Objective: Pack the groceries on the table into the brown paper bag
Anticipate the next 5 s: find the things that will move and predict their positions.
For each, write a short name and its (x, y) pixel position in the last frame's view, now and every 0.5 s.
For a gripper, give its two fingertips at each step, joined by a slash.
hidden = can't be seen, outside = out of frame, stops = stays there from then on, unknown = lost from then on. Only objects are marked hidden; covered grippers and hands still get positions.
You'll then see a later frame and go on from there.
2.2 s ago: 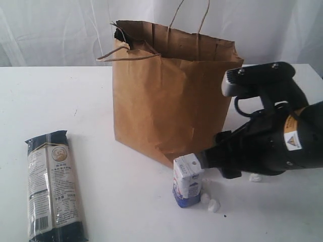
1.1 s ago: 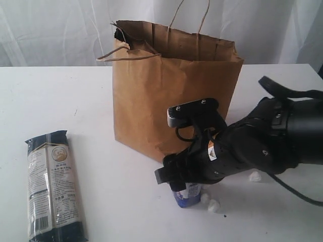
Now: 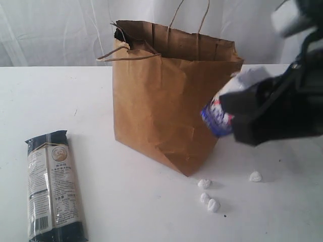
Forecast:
small blue and white carton: (234, 102) (227, 27) (209, 48) (206, 68) (206, 70) (206, 69) hidden hidden hidden (206, 69) (206, 69)
robot's right gripper: (225, 99)/(253, 86) outside (191, 39)/(214, 28) (185, 55)/(214, 45) (185, 50)/(219, 39) (204, 1)/outside (129, 7)/outside (21, 125)/(72, 94) (12, 124)/(62, 105) (44, 140)/(90, 123) (232, 219)/(261, 188)

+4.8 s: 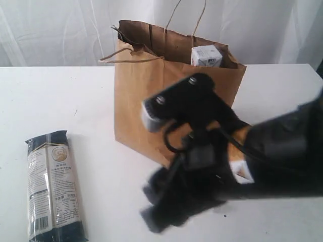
robot's right gripper: (151, 195)/(186, 166) (268, 192)/(303, 178) (243, 177)/(273, 172) (248, 177)/(257, 176) (284, 76)/(291, 75) (260, 11)/(267, 9) (222, 40)/(227, 39) (218, 56)/(223, 54) (213, 56)/(218, 54) (209, 58)/(214, 57) (215, 55)/(219, 53)

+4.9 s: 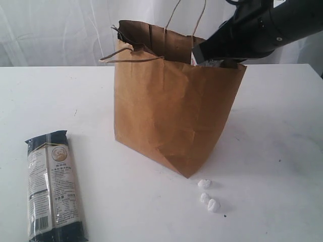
small white garlic-like lump: (213, 206) (213, 206) (213, 206) (213, 206) hidden hidden hidden (215, 193) (221, 126) hidden hidden
robot's right gripper: (214, 54)/(219, 53) (203, 59)/(230, 48) (251, 25)/(283, 15) (279, 185)/(306, 169) (223, 204)/(244, 190) (205, 216)/(224, 204) (209, 209)/(215, 205) (217, 204)/(220, 202) (219, 124)/(223, 122) (183, 35)/(186, 33) (159, 31)/(186, 19)

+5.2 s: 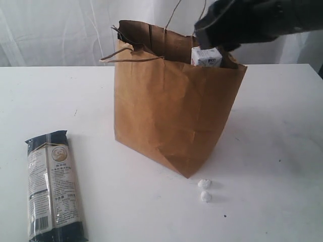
small white garlic-like lump: (205, 197) (205, 197) hidden hidden hidden (218, 128) (216, 56) hidden hidden hidden hidden
robot's right gripper: (204, 31)/(234, 17) (262, 132)/(292, 115) (205, 201)/(233, 185) (196, 210)/(216, 197) (208, 195)/(211, 193) (225, 147)/(228, 145) (190, 33)/(193, 31) (157, 51)/(174, 43) (183, 23)/(214, 10) (262, 93)/(298, 77) (225, 191)/(247, 170)

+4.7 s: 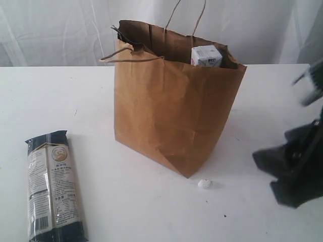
small white garlic-like lump: (204, 184) (204, 184) hidden hidden hidden (194, 170) (185, 91) hidden hidden hidden hidden
robot's right gripper: (256, 164)/(285, 143) (215, 204)/(232, 181) (198, 192)/(214, 171) (195, 196)/(211, 176) (203, 193)/(206, 190) (195, 176)/(198, 173) (184, 91)/(187, 88) (181, 11)/(184, 9) (158, 51)/(179, 36) (170, 35)/(199, 21) (249, 93)/(273, 78)

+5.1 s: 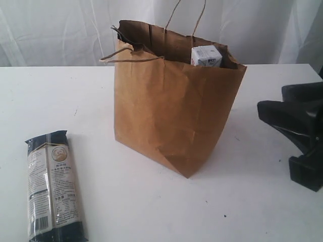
robot's right gripper: (259, 112)/(283, 96) (252, 127)/(275, 111) (276, 185)/(298, 170) (302, 194)/outside (315, 199)/outside (315, 202)/outside (315, 202)/outside (317, 194)/outside stops

